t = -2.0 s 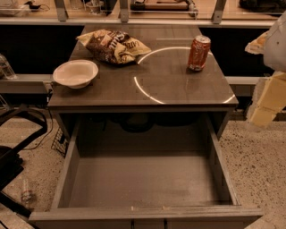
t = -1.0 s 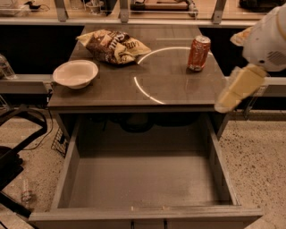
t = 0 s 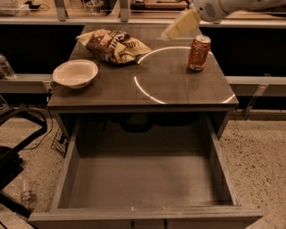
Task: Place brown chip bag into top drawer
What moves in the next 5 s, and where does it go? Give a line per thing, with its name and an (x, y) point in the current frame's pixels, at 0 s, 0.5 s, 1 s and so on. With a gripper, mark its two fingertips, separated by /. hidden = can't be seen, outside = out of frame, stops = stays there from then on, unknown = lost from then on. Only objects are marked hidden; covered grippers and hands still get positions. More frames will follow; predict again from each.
brown chip bag: (114, 46) (114, 46) (114, 46) (114, 46) (114, 46) (108, 43) (105, 41) (105, 41) (105, 42) (112, 35) (128, 23)
robot gripper with yellow fingers: (165, 38)/(163, 33) (157, 37)/(156, 32) (150, 36)/(148, 32) (132, 50)/(131, 44) (124, 58)/(124, 48) (119, 54)/(119, 45) (118, 47)/(117, 42) (119, 46)/(118, 43) (118, 47)/(117, 43) (125, 32)/(123, 28) (139, 8)/(136, 5)

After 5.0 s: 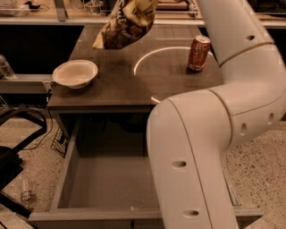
brown chip bag: (128, 23) (142, 10) (154, 4) (158, 2) (184, 4) (185, 5) (188, 8) (186, 12) (185, 15) (184, 18) (185, 18)

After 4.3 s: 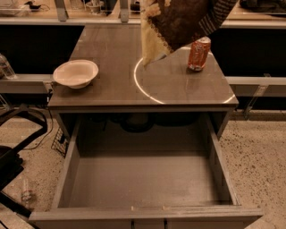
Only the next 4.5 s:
brown chip bag: (184, 18) (184, 18) (185, 18) (185, 18) (185, 18) (185, 18) (185, 18) (182, 11) (212, 13) (194, 135)

